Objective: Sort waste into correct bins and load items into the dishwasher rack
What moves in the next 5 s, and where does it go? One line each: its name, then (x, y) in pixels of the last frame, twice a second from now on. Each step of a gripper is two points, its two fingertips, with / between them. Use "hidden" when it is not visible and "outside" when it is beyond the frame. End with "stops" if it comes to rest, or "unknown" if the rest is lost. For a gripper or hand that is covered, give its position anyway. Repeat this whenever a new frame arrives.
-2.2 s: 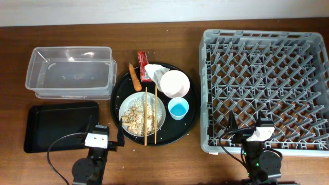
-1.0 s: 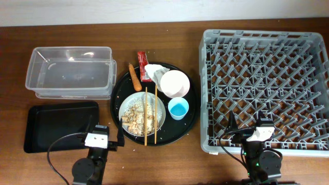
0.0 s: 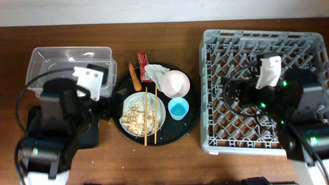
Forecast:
blue cup: (178, 108) (178, 108) (179, 94) (175, 80) (171, 77) (186, 84) (222, 99) (257, 114) (279, 123) stops
pale pink bowl: (175, 84) (175, 84) (175, 84) (175, 84) (175, 84) (175, 84) (175, 84) (175, 84) (175, 84) (190, 71) (270, 66)
robot's left gripper: (94, 82)/(125, 90) (158, 100)/(171, 105) (171, 106)/(171, 106) (168, 74)/(168, 74) (169, 74)/(169, 74) (167, 72)/(172, 76) (148, 65)/(157, 67) (138, 68)/(152, 68) (50, 85)/(79, 73) stops
robot's right gripper: (220, 78)/(247, 73) (218, 86)/(243, 90) (217, 88)/(242, 92) (193, 86)/(205, 76) (174, 93)/(178, 78) (184, 89)/(188, 78) (284, 115)/(296, 125) (240, 86)/(257, 91) (184, 84)/(193, 84) (193, 85)/(193, 85) (297, 69)/(297, 69)

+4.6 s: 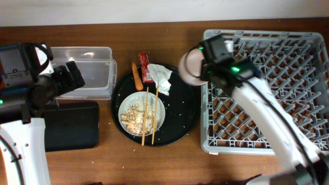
pale pink bowl: (193, 67) (289, 66) (277, 69) (265, 72) (256, 75) (256, 75) (256, 75) (256, 75) (256, 75) (256, 75) hidden
wooden chopstick: (155, 115) (155, 115) (155, 115) (155, 115) (156, 115) (165, 112) (202, 91) (210, 87) stops
wooden chopstick: (145, 116) (145, 116) (145, 116) (145, 116) (145, 116) (145, 116) (145, 116) (166, 107) (191, 95) (212, 86) (212, 86)
robot's right gripper: (213, 69)/(213, 69) (293, 70)/(293, 70) (283, 72)/(283, 72) (227, 69)/(244, 68) (146, 112)/(155, 110) (158, 113)/(158, 113) (207, 77)/(218, 77) (143, 111)/(151, 110) (184, 73)/(184, 73) (178, 79)/(190, 77) (156, 99)/(168, 95)

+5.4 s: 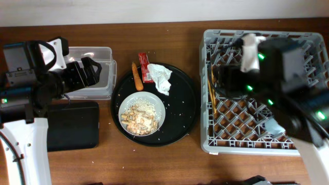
crumpled white napkin: (160, 78) (160, 78) (160, 78) (160, 78) (160, 78) (134, 74) (107, 70) (97, 68) stops
red wrapper: (145, 68) (145, 68) (145, 68) (145, 68) (145, 68) (145, 68) (145, 69) hidden hidden hidden (88, 76)
orange carrot: (137, 77) (137, 77) (137, 77) (137, 77) (137, 77) (137, 77) (137, 77) (137, 77) (137, 77) (137, 77) (126, 83)
robot's left gripper: (73, 75)/(100, 66) (74, 75)/(100, 66) (74, 75)/(100, 66) (74, 75)/(100, 66) (138, 67)/(159, 66) (165, 84)/(165, 84) (89, 57)/(96, 55) (145, 76)/(159, 77) (109, 56)/(109, 56) (128, 68)/(137, 67) (136, 84)/(141, 83)
robot's right gripper: (214, 71)/(237, 69) (221, 92)/(253, 88) (232, 113)/(259, 113) stops

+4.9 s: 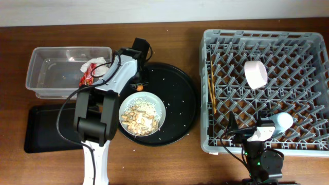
orange carrot: (137, 77) (98, 101) (84, 126) (81, 143) (81, 143) (81, 143) (81, 143) (81, 143) hidden (81, 143) (81, 143)
light grey plate: (142, 114) (142, 114) (142, 114) (137, 112) (122, 106) (107, 101) (89, 106) (74, 107) (171, 52) (213, 75) (220, 89)
rice and food scraps: (139, 119) (139, 119) (139, 119) (135, 118) (122, 114) (109, 109) (83, 123) (78, 124) stops
robot's left gripper: (131, 85)/(142, 83) (93, 87)/(99, 84) (76, 148)/(93, 128) (154, 114)/(167, 119) (166, 126)/(166, 126) (139, 100)/(139, 100) (98, 96)/(98, 96) (71, 106)/(71, 106) (174, 63)/(174, 63) (209, 71)/(214, 72) (108, 74)/(134, 73)

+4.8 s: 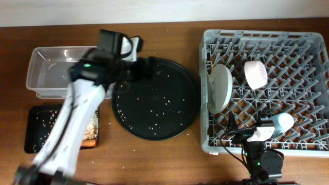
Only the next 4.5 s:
robot's left gripper: (144, 74)/(166, 70) (59, 108)/(96, 106) (75, 105)/(109, 107) (89, 116)/(118, 119) stops

